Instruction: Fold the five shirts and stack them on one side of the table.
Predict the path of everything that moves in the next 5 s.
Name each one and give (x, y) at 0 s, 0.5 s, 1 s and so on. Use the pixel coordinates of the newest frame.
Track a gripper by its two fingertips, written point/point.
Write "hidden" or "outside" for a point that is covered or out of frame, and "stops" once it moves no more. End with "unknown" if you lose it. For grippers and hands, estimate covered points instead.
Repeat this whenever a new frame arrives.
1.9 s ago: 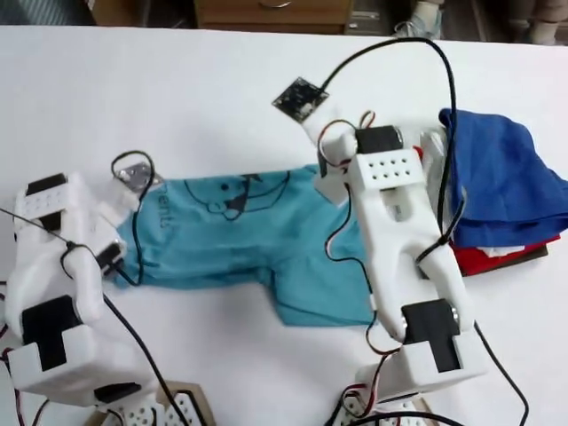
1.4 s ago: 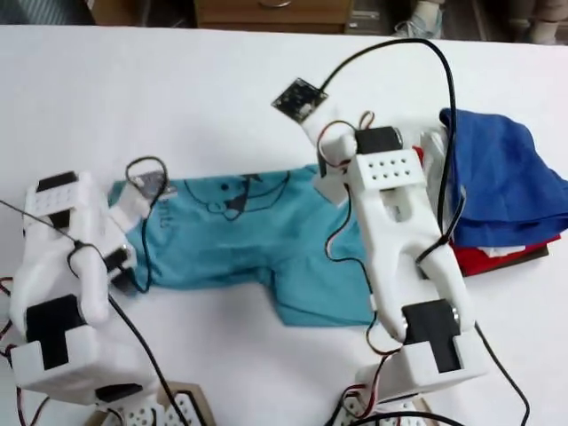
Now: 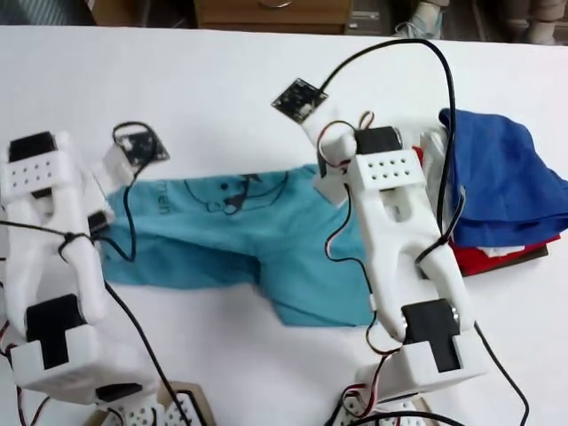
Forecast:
left gripper: (103, 238)/(98, 233) (107, 258)/(102, 253) (121, 292)/(101, 265) (113, 262)/(85, 240) (109, 230)/(75, 224) (105, 226)/(72, 222) (103, 226)/(71, 222) (104, 226)/(71, 222) (105, 227)/(71, 222) stops
right gripper: (349, 201)/(343, 206) (349, 201)/(343, 206) (346, 201)/(340, 207) (323, 247)/(319, 265) (316, 288)/(313, 316) (323, 296)/(321, 316) (326, 287)/(324, 301) (336, 283)/(334, 295) (351, 294)/(349, 306) (347, 303)/(344, 320) (337, 310)/(333, 336)

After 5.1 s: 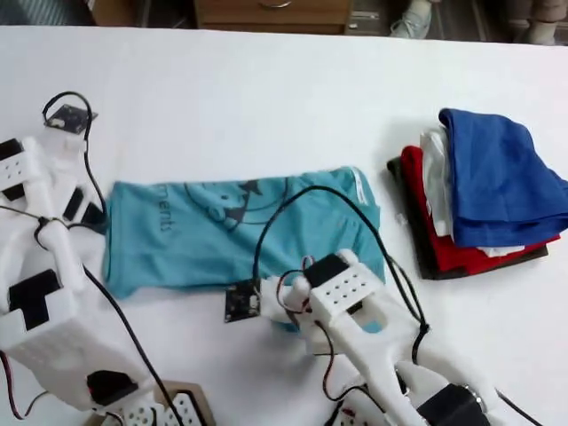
teal printed shirt: (253, 244) (253, 245) (252, 246) (250, 245) (246, 238) (241, 233) stops
left gripper: (106, 231)/(72, 224) (106, 234)/(71, 226) (100, 227)/(64, 218) (94, 219)/(57, 210) (95, 221)/(57, 211) (96, 224)/(58, 213) (96, 224)/(58, 213) (96, 224)/(58, 213) (107, 226)/(72, 215) (124, 230)/(93, 222) (125, 230)/(99, 222)
right gripper: (335, 311)/(332, 338) (333, 320)/(330, 339) (331, 322)/(329, 334) (331, 310)/(330, 318) (332, 269)/(330, 277) (326, 231)/(324, 239) (323, 211)/(322, 225) (331, 220)/(330, 240) (334, 228)/(332, 245) (357, 199)/(350, 218) (406, 194)/(400, 219)

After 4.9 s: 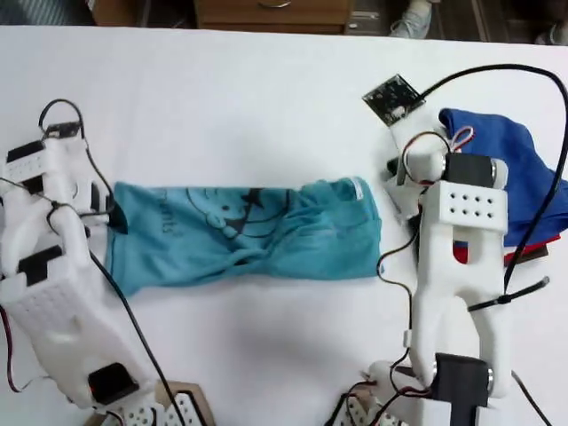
teal printed shirt: (241, 233) (242, 233) (242, 233) (235, 231) (209, 227) (198, 228) (199, 228) (201, 228) (207, 228) (232, 228) (254, 227)
left gripper: (126, 233)/(99, 224) (117, 217)/(95, 211) (120, 221)/(103, 216) (113, 222)/(101, 217) (79, 218)/(72, 214) (72, 221)/(65, 217) (80, 214)/(73, 211) (88, 208)/(82, 204) (114, 203)/(107, 199) (207, 207)/(201, 203) (286, 212)/(280, 207)
right gripper: (406, 194)/(400, 219) (406, 194)/(400, 219) (404, 197)/(398, 219) (403, 200)/(397, 219) (395, 200)/(388, 218) (378, 199)/(372, 215) (377, 197)/(370, 214) (376, 195)/(369, 212) (387, 198)/(380, 215) (447, 221)/(440, 238) (501, 243)/(494, 259)

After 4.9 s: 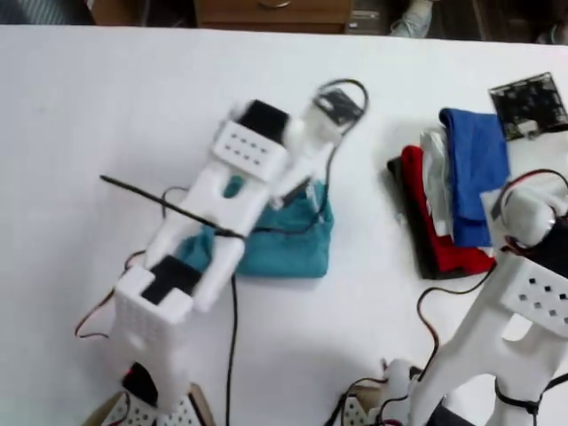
teal printed shirt: (252, 227) (261, 227) (260, 229) (260, 230) (260, 230) (260, 230) (261, 234) stops
left gripper: (282, 210)/(276, 205) (301, 220)/(295, 215) (316, 251)/(306, 230) (278, 194)/(257, 189) (235, 207)/(220, 200) (217, 222)/(209, 215) (256, 233)/(249, 226) (245, 224)/(238, 217) (243, 225)/(236, 219) (264, 224)/(257, 218) (279, 219)/(272, 213)
right gripper: (494, 240)/(487, 256) (529, 255)/(521, 271) (529, 255)/(521, 271) (522, 258)/(514, 274) (515, 255)/(507, 271) (511, 251)/(503, 267) (511, 251)/(503, 267) (510, 251)/(502, 267) (510, 250)/(502, 266) (515, 252)/(507, 268) (522, 255)/(514, 271)

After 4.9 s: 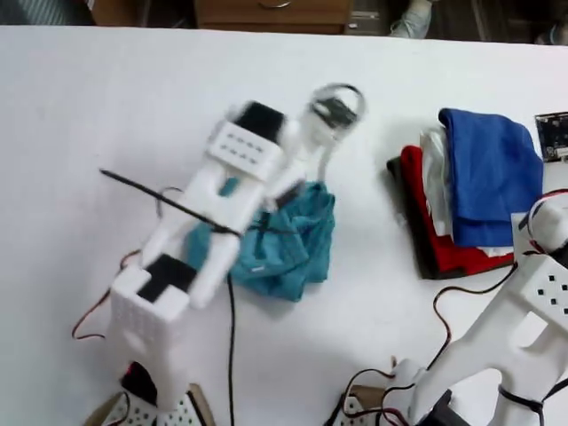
left gripper: (277, 215)/(270, 209) (289, 237)/(282, 230) (295, 229)/(288, 222) (298, 218)/(291, 212) (314, 241)/(307, 234) (293, 256)/(286, 249) (283, 276)/(276, 269) (253, 262)/(246, 255) (168, 241)/(160, 237) (82, 221)/(74, 219) (48, 214)/(39, 213)
right gripper: (521, 255)/(513, 271) (526, 257)/(518, 273) (531, 259)/(523, 275) (532, 259)/(524, 275) (532, 259)/(524, 275) (532, 259)/(524, 275) (532, 260)/(524, 276) (492, 250)/(486, 267) (396, 221)/(393, 243) (300, 192)/(301, 218) (267, 184)/(269, 209)

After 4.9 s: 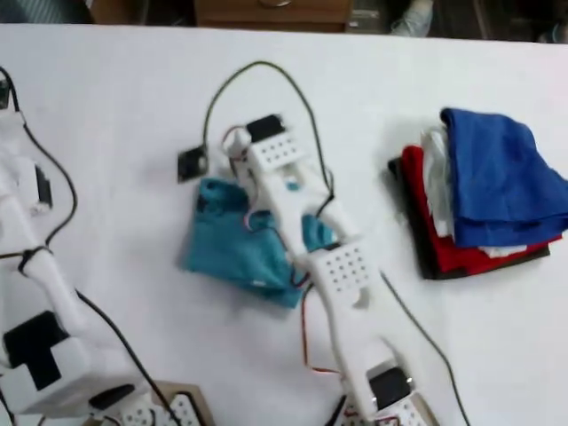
teal printed shirt: (260, 238) (260, 241) (260, 242) (260, 239) (260, 239) (260, 239) (260, 239) (260, 239) (260, 239) (271, 214) (322, 186)
left gripper: (48, 213)/(39, 212) (46, 219)/(37, 218) (45, 219)/(36, 218) (45, 218)/(36, 218) (44, 218)/(35, 217) (44, 218)/(35, 217) (44, 217)/(35, 217) (44, 217)/(35, 217) (44, 217)/(35, 217) (47, 213)/(38, 212) (62, 206)/(53, 205)
right gripper: (268, 182)/(270, 208) (264, 190)/(266, 214) (264, 192)/(266, 215) (255, 181)/(257, 204) (251, 175)/(252, 199) (251, 175)/(252, 199) (255, 184)/(256, 206) (256, 192)/(258, 208) (258, 201)/(259, 209) (274, 181)/(274, 189) (337, 174)/(335, 183)

